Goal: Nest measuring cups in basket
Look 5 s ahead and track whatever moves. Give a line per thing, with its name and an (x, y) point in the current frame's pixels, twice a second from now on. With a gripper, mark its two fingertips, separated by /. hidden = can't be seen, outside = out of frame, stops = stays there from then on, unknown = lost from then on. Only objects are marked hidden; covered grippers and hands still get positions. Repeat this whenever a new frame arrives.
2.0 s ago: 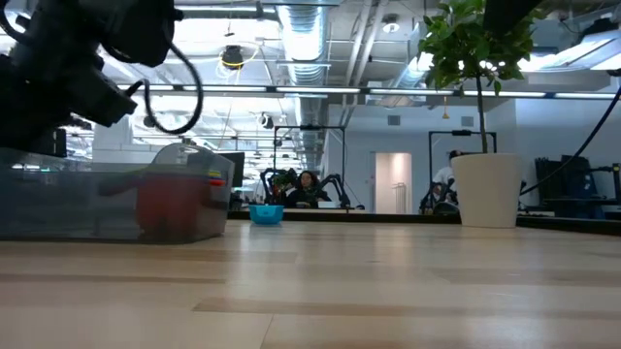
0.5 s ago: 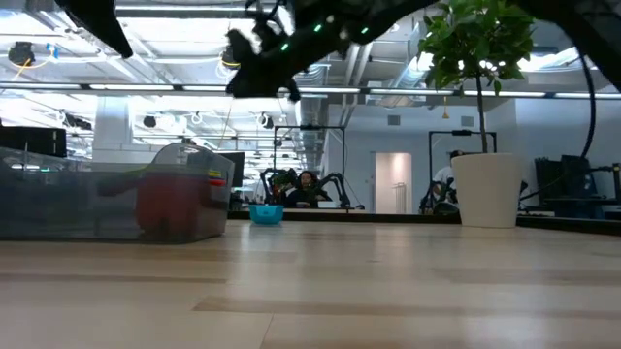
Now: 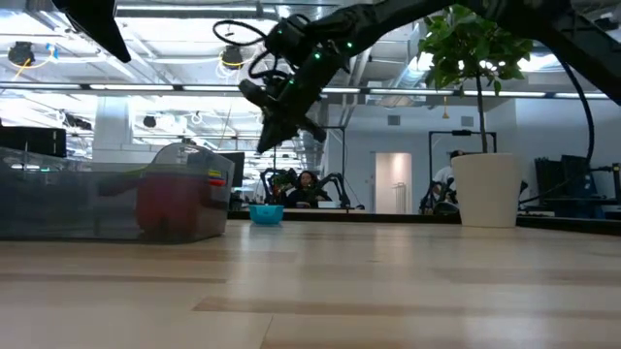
robot's left gripper: (127, 63)/(127, 63) (127, 63)/(127, 63) (128, 63)/(128, 63) (132, 60)/(132, 60) (132, 60)/(132, 60) (133, 60)/(133, 60) (162, 46)/(162, 46) (245, 116)/(245, 116) (264, 165)/(264, 165) (246, 183)/(246, 183) (248, 209)/(248, 209)
robot's right gripper: (257, 146)/(258, 147) (273, 154)/(273, 154) (264, 174)/(264, 174) (258, 171)/(258, 171) (234, 136)/(234, 136) outside outside outside outside outside outside

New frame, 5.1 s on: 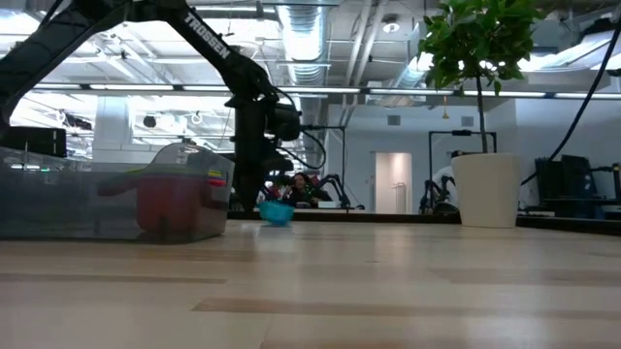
blue measuring cup: (276, 212) (288, 213) (299, 214) (306, 215) (320, 216) (325, 217) (325, 217) (324, 219) (327, 223) (337, 222) (337, 222)
robot's left gripper: (249, 212)/(249, 212) (266, 209)/(266, 209) (296, 185)/(296, 185) (299, 210)/(299, 210) (296, 212)/(296, 212) (336, 174)/(336, 174) (324, 203)/(324, 203) (303, 213)/(303, 213) (312, 181)/(312, 181) (276, 143)/(276, 143) (190, 33)/(190, 33)

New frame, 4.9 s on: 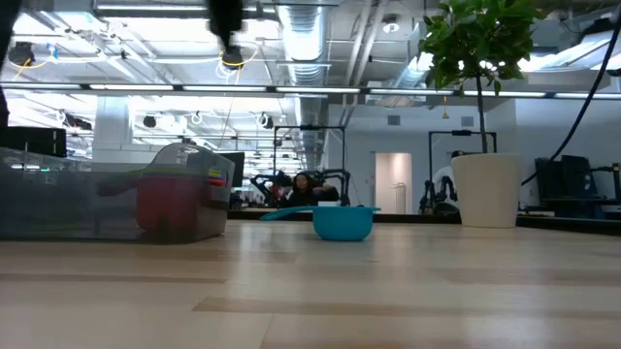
blue measuring cup: (337, 222) (337, 222) (337, 222) (337, 222) (299, 178) (253, 124) (206, 69) (180, 107) (177, 122) (176, 139) (174, 166)
robot's left gripper: (230, 53)/(230, 53) (36, 33)/(36, 33) (79, 43)/(79, 43) (81, 44)/(81, 44) (81, 42)/(81, 42) (81, 43)/(81, 43) (59, 84)/(59, 84) (66, 71)/(66, 71) (71, 65)/(71, 65) stops
robot's right gripper: outside outside (306, 98)/(322, 108) (307, 212)/(334, 210) (310, 244)/(335, 236) (331, 210)/(332, 210) (178, 48)/(179, 49) (144, 100)/(145, 101) (147, 112)/(152, 116) (158, 121)/(169, 129) (152, 116)/(179, 135)

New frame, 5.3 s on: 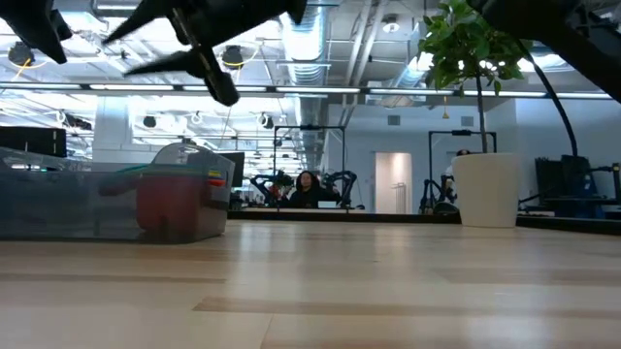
robot's left gripper: (62, 63)/(62, 63) (54, 45)/(54, 45) (67, 42)/(67, 42) (15, 10)/(13, 7) outside outside outside outside outside outside outside
robot's right gripper: (103, 41)/(126, 75) outside outside outside outside outside outside outside outside outside/(404, 65) outside

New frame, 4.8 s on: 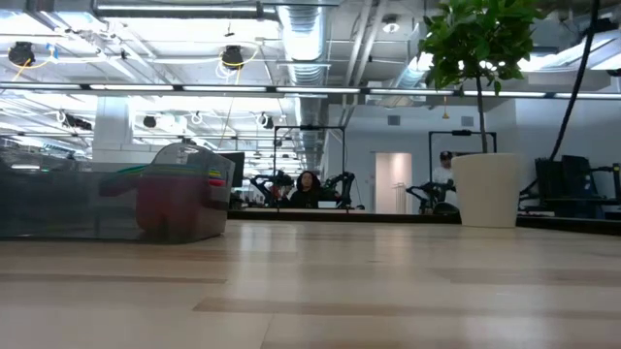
orange measuring cup: hidden hidden hidden hidden hidden hidden (99, 5) (161, 108) (176, 150) (167, 170) (162, 174)
robot's left gripper: outside outside outside outside outside outside outside (178, 126)/(178, 126) (204, 162)/(204, 162) (193, 166)/(194, 166) (169, 126)/(172, 125)
robot's right gripper: outside/(451, 13) outside outside outside outside outside outside outside outside outside outside

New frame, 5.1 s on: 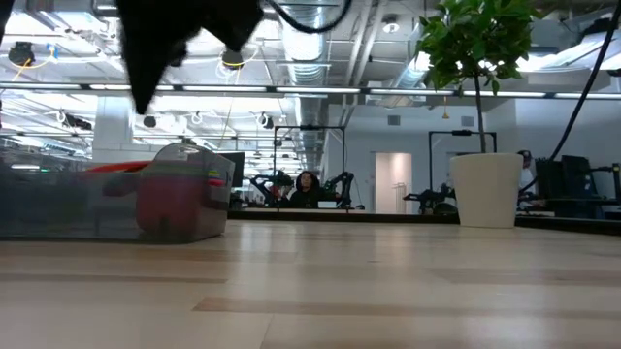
purple measuring cup: hidden hidden hidden hidden hidden hidden hidden hidden (160, 56) (189, 80) (173, 106)
robot's left gripper: (145, 115)/(145, 111) outside outside outside outside outside outside outside (161, 62)/(161, 62) (176, 93)/(176, 93) (136, 140)/(136, 140)

